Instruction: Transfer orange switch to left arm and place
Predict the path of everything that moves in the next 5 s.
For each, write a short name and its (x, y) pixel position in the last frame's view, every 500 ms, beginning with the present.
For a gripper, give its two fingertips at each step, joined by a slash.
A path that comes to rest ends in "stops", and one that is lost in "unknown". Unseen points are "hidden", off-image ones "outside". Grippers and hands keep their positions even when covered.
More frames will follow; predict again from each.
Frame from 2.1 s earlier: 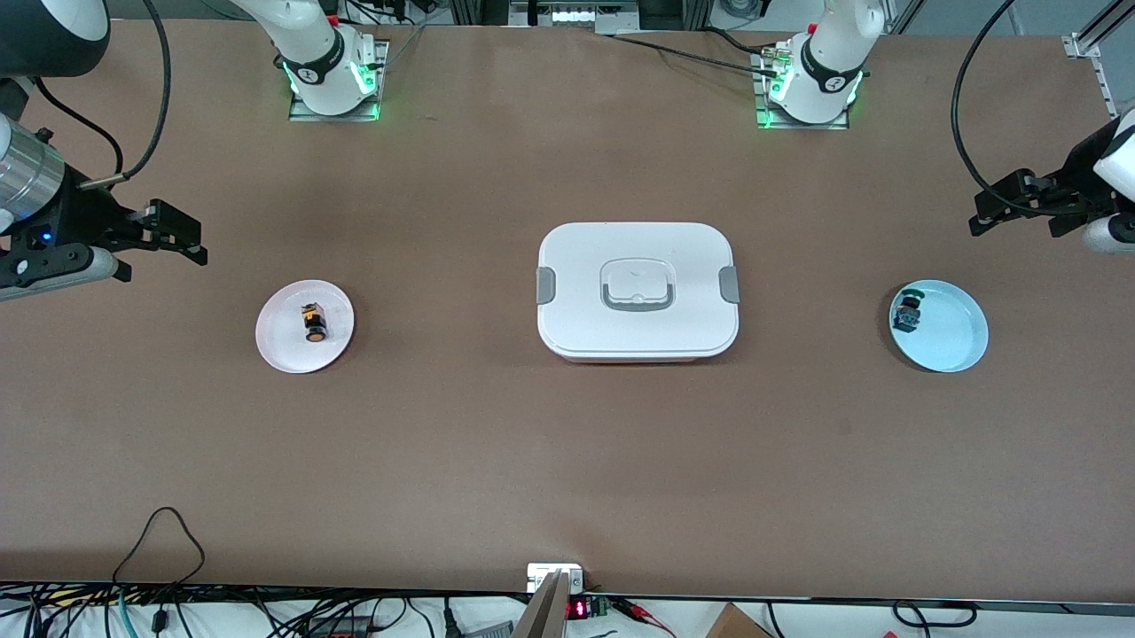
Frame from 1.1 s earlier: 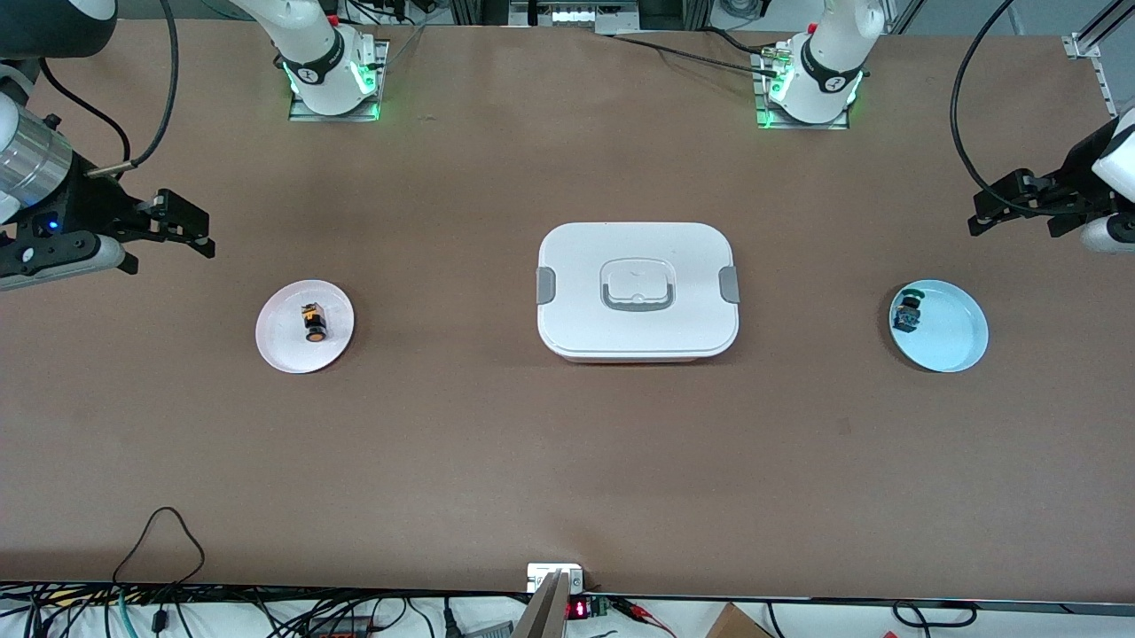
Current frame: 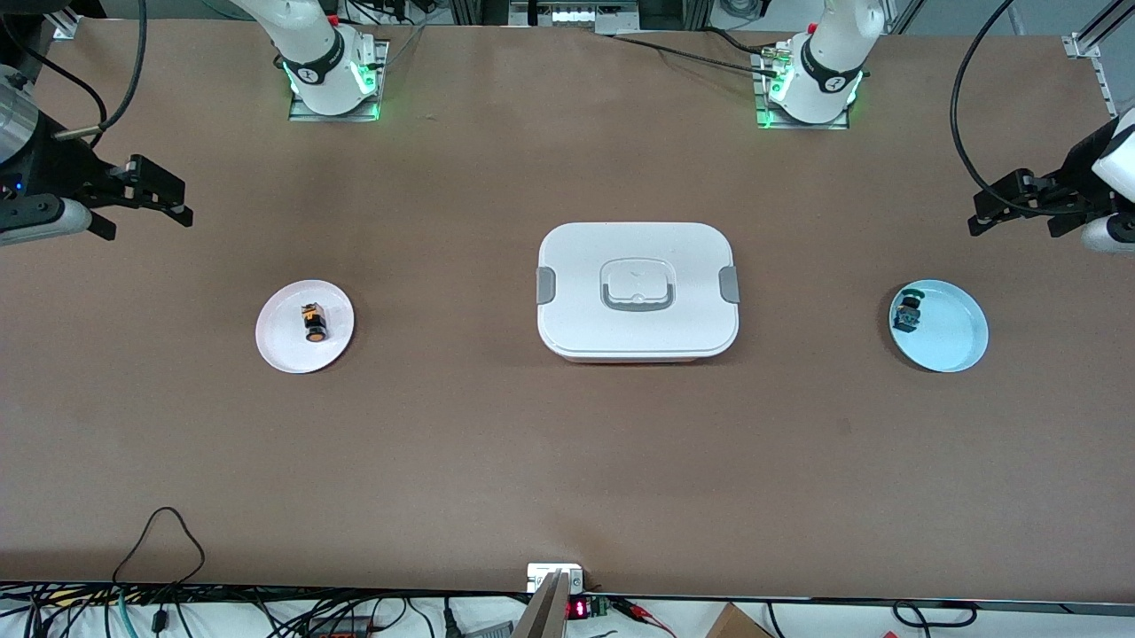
robot's right gripper: (115, 231)/(185, 219) (111, 216)/(180, 205) (146, 239)/(200, 194) (202, 262)/(219, 201) (231, 290)/(236, 234) (261, 308)/(264, 260) (299, 324)/(292, 282) (306, 328)/(298, 286) (311, 336)/(303, 296) (316, 339)/(308, 299) (318, 338)/(312, 305)

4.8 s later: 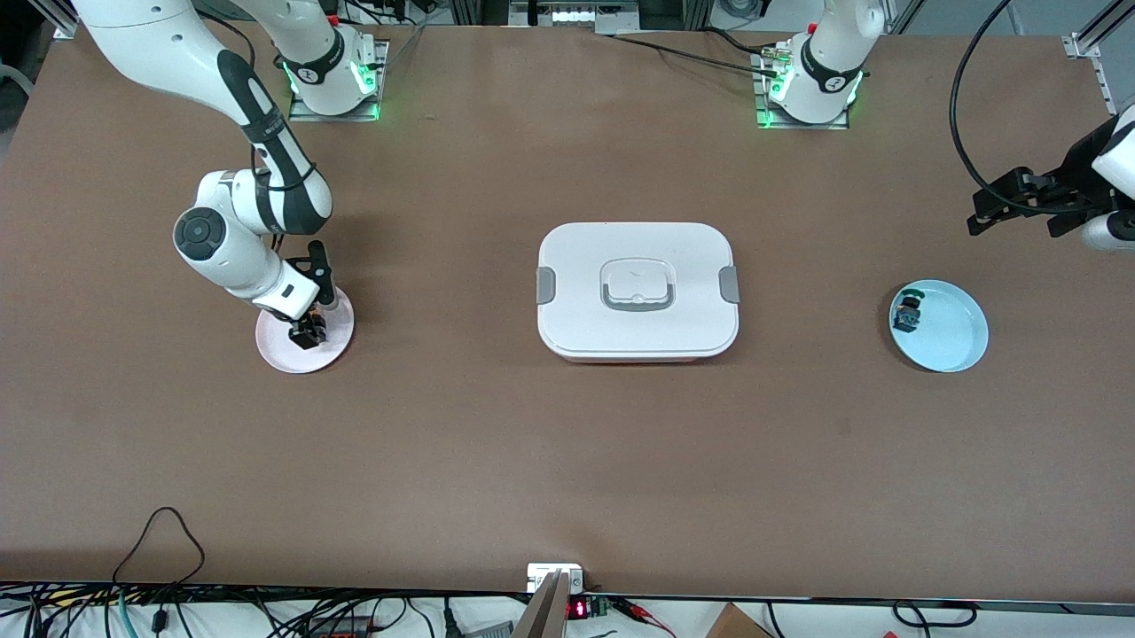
orange and black switch: (314, 323) (311, 324) (275, 313) (199, 249) (254, 221) (365, 230) (506, 239) (623, 211) (647, 196) stops
robot's left gripper: (973, 228)/(1047, 230) (981, 229)/(1055, 230) (995, 229)/(1058, 230) (960, 219)/(1023, 224) (929, 230)/(992, 238) (886, 226)/(947, 237) (860, 214)/(915, 230) (802, 201)/(843, 223) (762, 192)/(785, 216) (706, 202)/(717, 224) (676, 203)/(682, 224)
robot's right gripper: (317, 339)/(310, 300) (317, 340)/(311, 309) (288, 322)/(282, 287) (204, 249)/(201, 204) (238, 230)/(237, 182) (374, 257)/(370, 208) (512, 270)/(514, 217) (643, 227)/(654, 172) stops

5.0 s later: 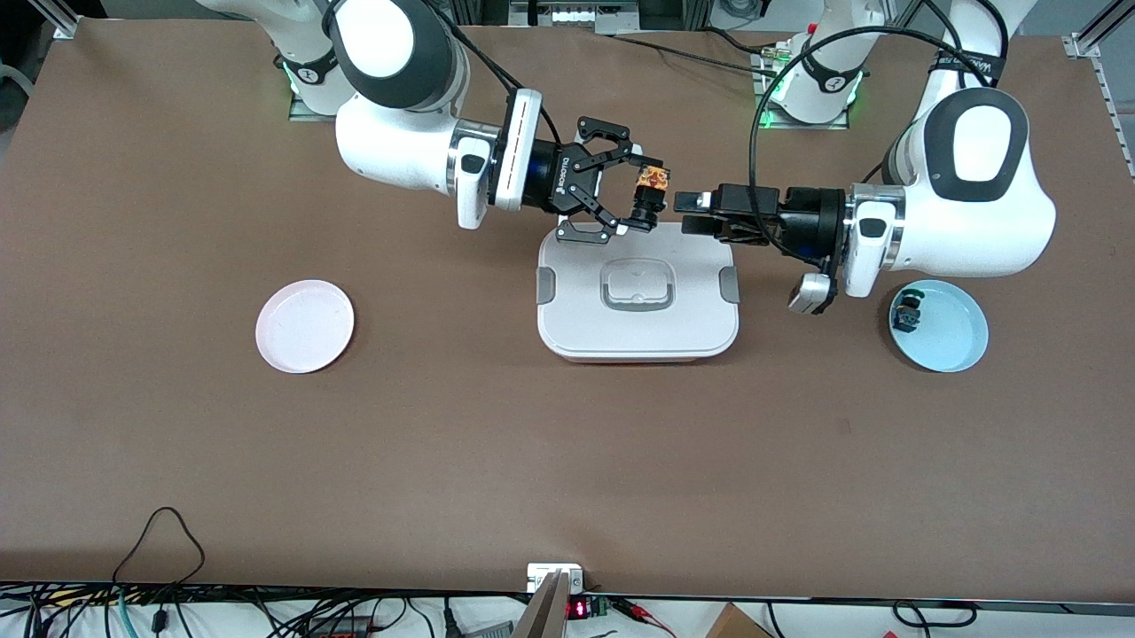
orange and black switch: (649, 195) (647, 198) (647, 198) (647, 198) (647, 198) (648, 198) (648, 198) (646, 191) (656, 197) (683, 210) (721, 222)
robot's left gripper: (675, 203)/(682, 224) (642, 189)/(653, 210) (641, 193)/(644, 207) (654, 198)/(654, 210) (654, 196)/(652, 207) (647, 190)/(646, 195) (646, 189)/(646, 194) (645, 185)/(644, 190) (654, 190)/(653, 194) (683, 203)/(684, 207) (730, 225)/(734, 228)
robot's right gripper: (650, 224)/(661, 169) (649, 226)/(660, 171) (649, 226)/(660, 171) (649, 226)/(660, 171) (649, 226)/(660, 171) (650, 225)/(661, 170) (644, 232)/(657, 169) (549, 266)/(559, 186) (381, 240)/(377, 154) (316, 246)/(313, 161) (276, 244)/(281, 171)

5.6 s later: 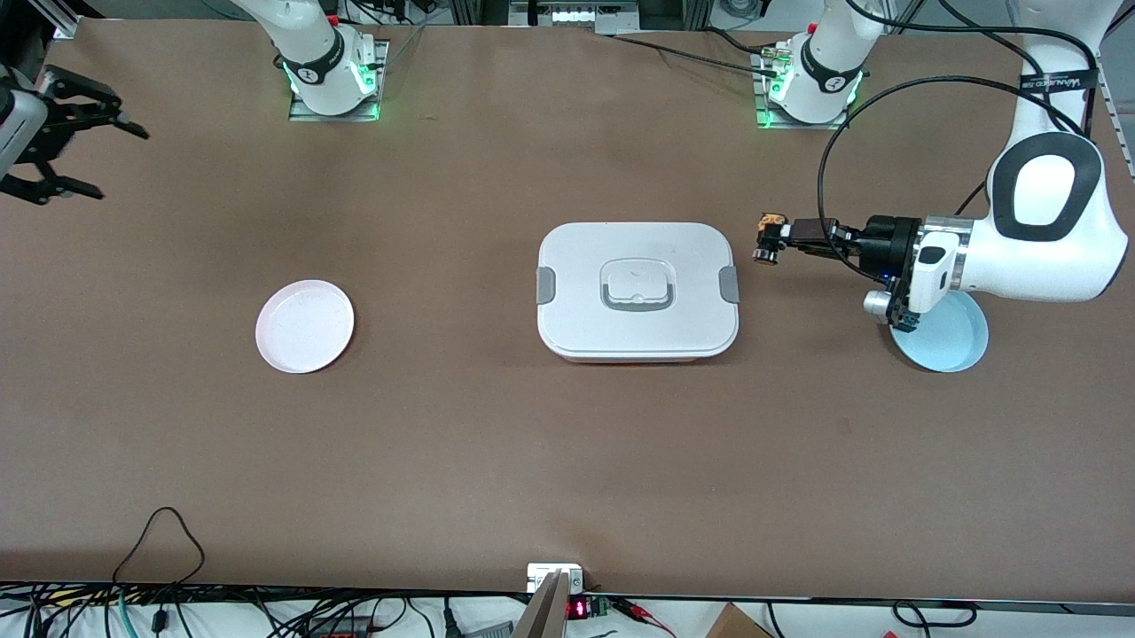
orange and black switch: (770, 237) (812, 241) (854, 244) (894, 255) (925, 275) (944, 298) (961, 315) (962, 327) stops
robot's left gripper: (764, 231)/(770, 237) (810, 225)/(818, 237) (854, 227)/(862, 244) (898, 242)/(903, 261) (934, 262)/(939, 281) (954, 289)/(956, 308) (970, 305)/(972, 323) (968, 318)/(970, 336) (963, 324)/(964, 341) (964, 323)/(964, 340) (958, 314)/(958, 331)
robot's right gripper: (105, 192)/(146, 137) (16, 183)/(81, 149) (52, 219)/(126, 212) (104, 240)/(175, 234) (90, 249)/(159, 241) stops

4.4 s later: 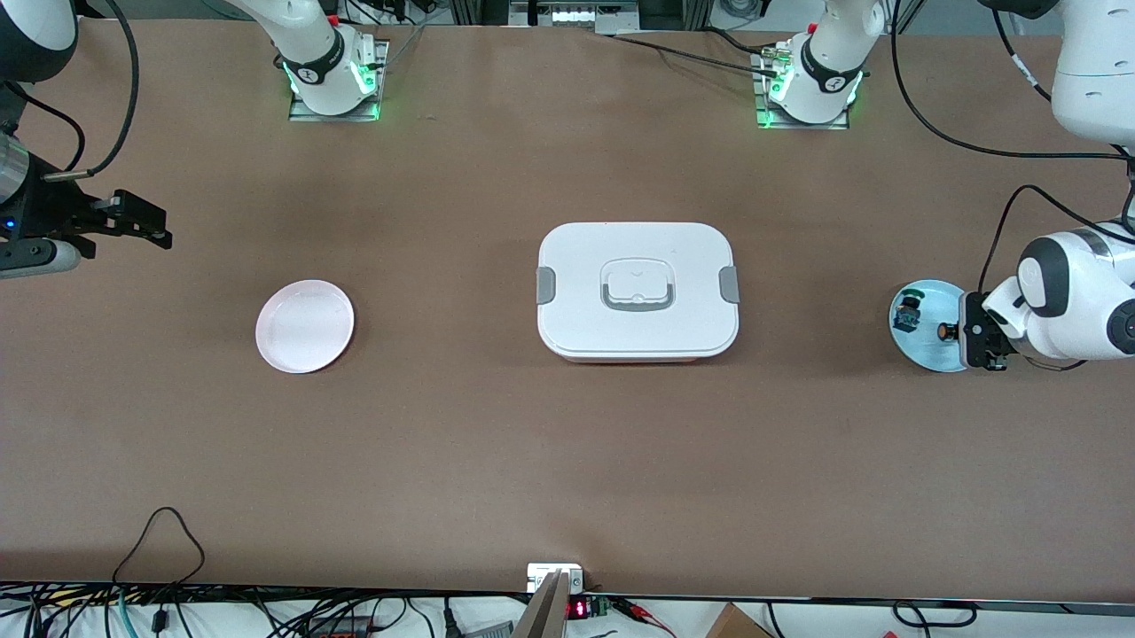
robot's left gripper: (964, 324)/(964, 341) (960, 317)/(959, 333) (956, 310)/(955, 331) (961, 302)/(957, 349) (993, 301)/(991, 352) (1014, 293)/(1013, 352) (978, 263)/(1003, 324) (919, 246)/(977, 288) (891, 225)/(953, 249) (927, 284)/(994, 303) (966, 263)/(1039, 274)

